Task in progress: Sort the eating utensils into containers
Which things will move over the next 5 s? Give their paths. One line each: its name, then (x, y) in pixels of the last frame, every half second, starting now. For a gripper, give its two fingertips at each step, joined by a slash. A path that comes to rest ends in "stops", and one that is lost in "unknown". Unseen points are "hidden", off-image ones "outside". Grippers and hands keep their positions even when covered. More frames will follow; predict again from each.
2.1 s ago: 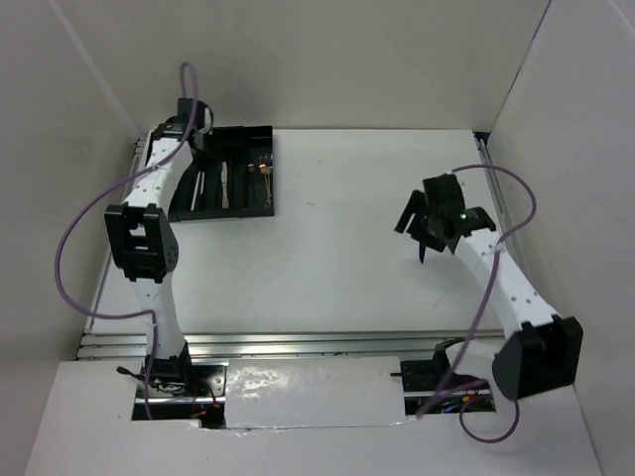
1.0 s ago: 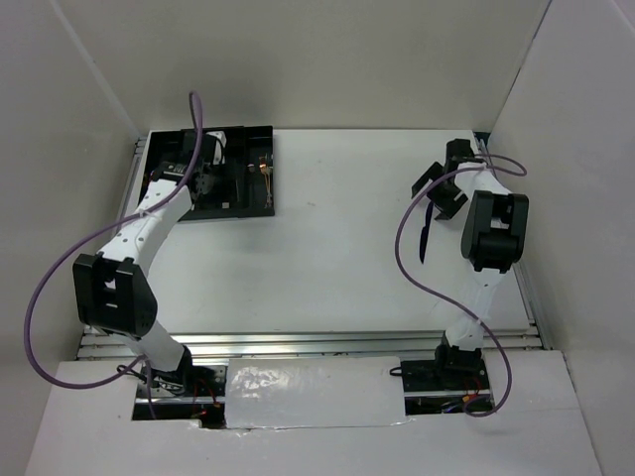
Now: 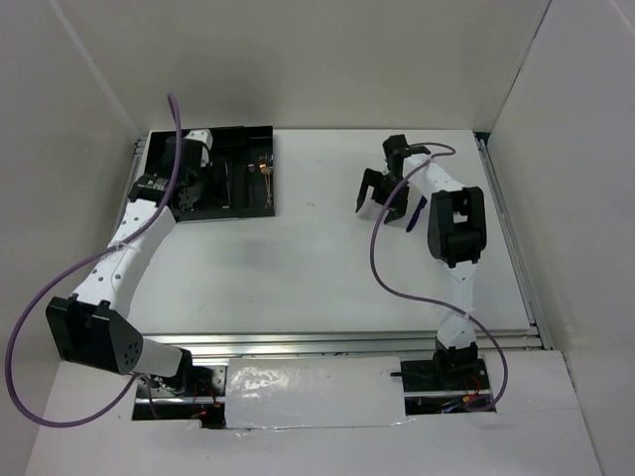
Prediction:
dark blue knife: (422, 204) (411, 205) (411, 205) (411, 205) (411, 205) (411, 205) (413, 205) (411, 204) (387, 215) (342, 239) (322, 251)
robot's left gripper: (201, 199)/(227, 197) (216, 203)/(242, 203) (218, 211)/(243, 211) (216, 210)/(240, 210) (212, 209)/(237, 209) (213, 211)/(239, 211) (213, 211)/(238, 211) (209, 211)/(235, 210) (205, 210)/(232, 210) (202, 211)/(229, 210) (244, 229)/(268, 227)
robot's right gripper: (358, 211)/(385, 222) (419, 193)/(446, 208) (408, 211)/(431, 215) (408, 213)/(418, 215) (399, 223)/(406, 224) (411, 209)/(433, 220) (403, 215)/(422, 225) (407, 222)/(413, 225) (378, 238)/(384, 239) (339, 265)/(345, 265) (349, 253)/(378, 257)

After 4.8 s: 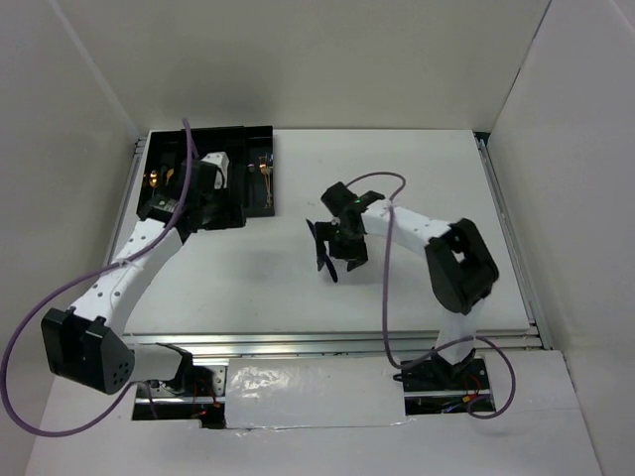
dark blue knife: (322, 251) (322, 251) (322, 251) (328, 251) (351, 249) (353, 250) (353, 250) (352, 249) (346, 244) (332, 232) (280, 183)
robot's left gripper: (220, 221)/(245, 219) (289, 253)/(313, 250) (322, 257)/(341, 253) (327, 258)/(330, 258) (310, 256)/(310, 256) (317, 248)/(323, 250) (342, 240)/(361, 253) (341, 252)/(354, 262) (342, 252)/(345, 254) (325, 238)/(328, 239) (266, 188)/(270, 188)
robot's right gripper: (320, 268)/(349, 269) (378, 258)/(408, 266) (384, 264)/(414, 271) (382, 264)/(412, 271) (380, 263)/(409, 270) (383, 259)/(413, 267) (392, 255)/(422, 265) stops

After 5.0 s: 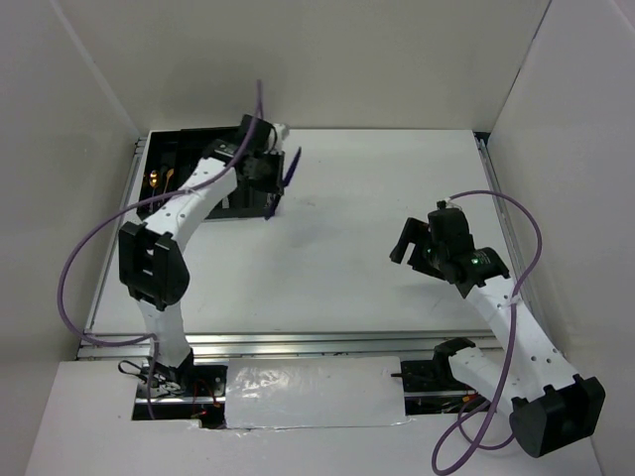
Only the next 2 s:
dark blue knife: (284, 183) (242, 175) (226, 175) (226, 179) (226, 180)
robot's left gripper: (279, 192)/(283, 193) (222, 179)/(225, 178) (223, 182)/(226, 181) (214, 189)/(229, 184) (200, 159)/(222, 154)
robot's right gripper: (393, 254)/(422, 265) (390, 254)/(420, 265) (381, 236)/(411, 247) (376, 237)/(406, 247) (386, 234)/(419, 247)

